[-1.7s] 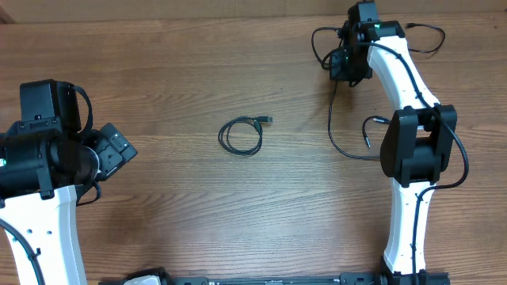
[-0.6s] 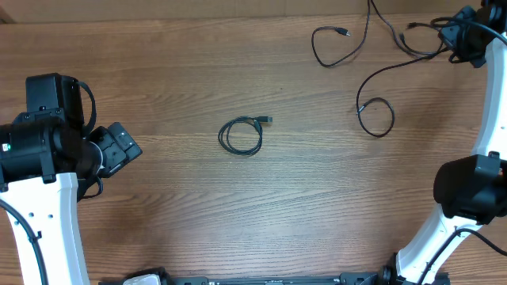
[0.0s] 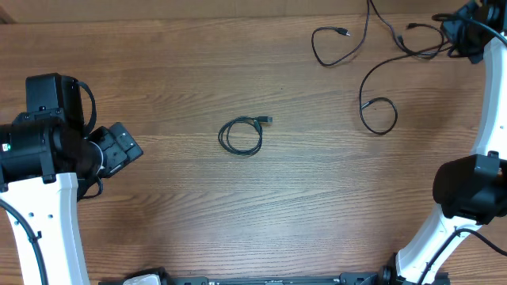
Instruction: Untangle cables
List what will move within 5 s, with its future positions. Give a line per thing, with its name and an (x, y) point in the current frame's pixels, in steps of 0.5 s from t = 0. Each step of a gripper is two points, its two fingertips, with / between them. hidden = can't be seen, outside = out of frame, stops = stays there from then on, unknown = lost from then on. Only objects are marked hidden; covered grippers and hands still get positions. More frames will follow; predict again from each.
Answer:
long black cable with silver plugs: (394, 79) (412, 65) (419, 64) (419, 79) (429, 92) (412, 82) (411, 89) (397, 108) (394, 118) (398, 108) (399, 105)
robot's left gripper: (90, 183)/(133, 152) (108, 166)/(153, 146) (108, 182)/(154, 162) (109, 181)/(155, 161) (111, 180)/(157, 161) (118, 176)/(163, 160) stops
robot's right gripper: (459, 35)/(459, 35) (472, 16)/(472, 16) (480, 10)/(480, 10) (474, 29)/(474, 29) (483, 31)/(483, 31) (466, 29)/(466, 29) (462, 42)/(462, 42) (437, 77)/(438, 77) (411, 88)/(441, 110) (418, 75)/(452, 99) (403, 102)/(440, 123)

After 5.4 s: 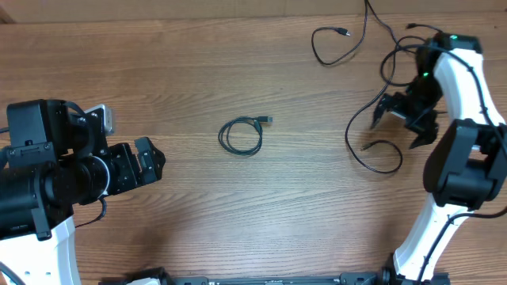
long black cable with silver plugs: (400, 105) (401, 103) (402, 102) (403, 99) (401, 85) (399, 72) (394, 70) (388, 75) (386, 75) (385, 74) (384, 80)
robot's right gripper: (372, 130)/(408, 147) (342, 156)/(370, 161) (345, 156)/(367, 160) (349, 161)/(362, 163) (341, 152)/(341, 152) (336, 83)/(336, 83) (346, 68)/(349, 70) (343, 72)/(359, 78) (419, 63)/(437, 76) (402, 75)/(429, 80) (400, 90)/(409, 90)

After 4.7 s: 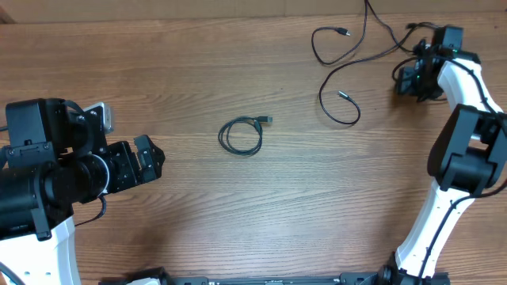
long black cable with silver plugs: (385, 74) (384, 84) (383, 87) (382, 89) (380, 92) (382, 92) (383, 92) (383, 92) (383, 91) stops
robot's right gripper: (397, 88)/(416, 90) (404, 91)/(404, 91) (419, 78)/(419, 78) (413, 80)/(413, 80) (405, 58)/(406, 59) (390, 63)/(405, 74) (438, 88)/(459, 106) (428, 117)/(443, 131) (423, 119)/(429, 126) (410, 101)/(420, 115) (415, 87)/(434, 108)

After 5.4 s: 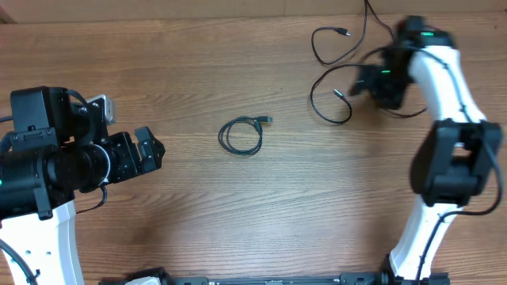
long black cable with silver plugs: (382, 87) (383, 87) (383, 87) (389, 85) stops
robot's left gripper: (118, 164)/(162, 148) (119, 167)/(163, 150) (119, 167)/(163, 150) (119, 167)/(163, 150) (119, 167)/(163, 150) (118, 178)/(164, 163) (113, 209)/(164, 199) (118, 225)/(170, 220) (108, 244)/(162, 237) (114, 243)/(167, 237) (123, 240)/(175, 238)
robot's right gripper: (349, 95)/(374, 105) (311, 111)/(330, 110) (317, 120)/(329, 117) (336, 112)/(338, 111) (325, 109)/(360, 98) (305, 86)/(344, 84) (294, 98)/(330, 106) (297, 99)/(335, 107) (279, 113)/(319, 112) (276, 110)/(317, 109) (274, 107)/(314, 106)

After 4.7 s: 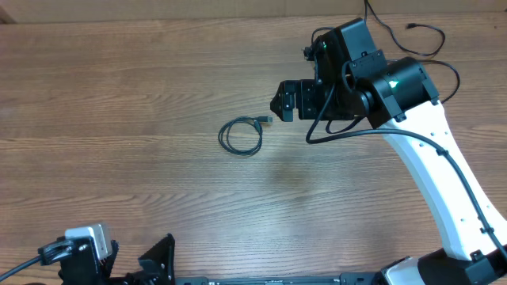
robot's left gripper: (119, 241)/(171, 236) (123, 240)/(176, 239) (127, 230)/(177, 228) (126, 211)/(175, 207) (130, 175)/(173, 163) (127, 155)/(177, 143) (144, 149)/(195, 140) (144, 147)/(194, 137) (104, 152)/(151, 128) (86, 157)/(131, 128) (86, 157)/(131, 128)
robot's right gripper: (275, 108)/(315, 107) (274, 106)/(314, 105) (272, 102)/(312, 101) (267, 110)/(305, 112) (266, 109)/(305, 113) (266, 108)/(304, 113) (269, 108)/(297, 114) (252, 131)/(266, 132) (233, 154)/(249, 151) (226, 163)/(243, 154) (230, 161)/(243, 153)

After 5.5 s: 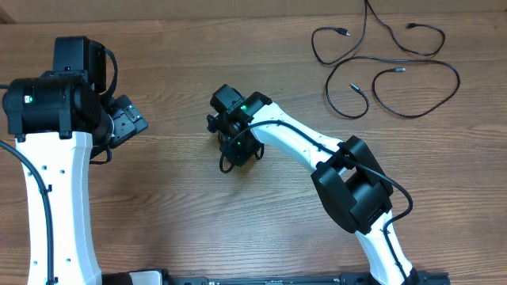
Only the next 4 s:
robot's right gripper: (234, 161)/(241, 154) (233, 161)/(242, 151) (235, 161)/(244, 150) (231, 163)/(238, 153) (237, 162)/(237, 162) (226, 144)/(226, 144) (229, 158)/(239, 148) (234, 164)/(242, 155) (238, 158)/(238, 158)

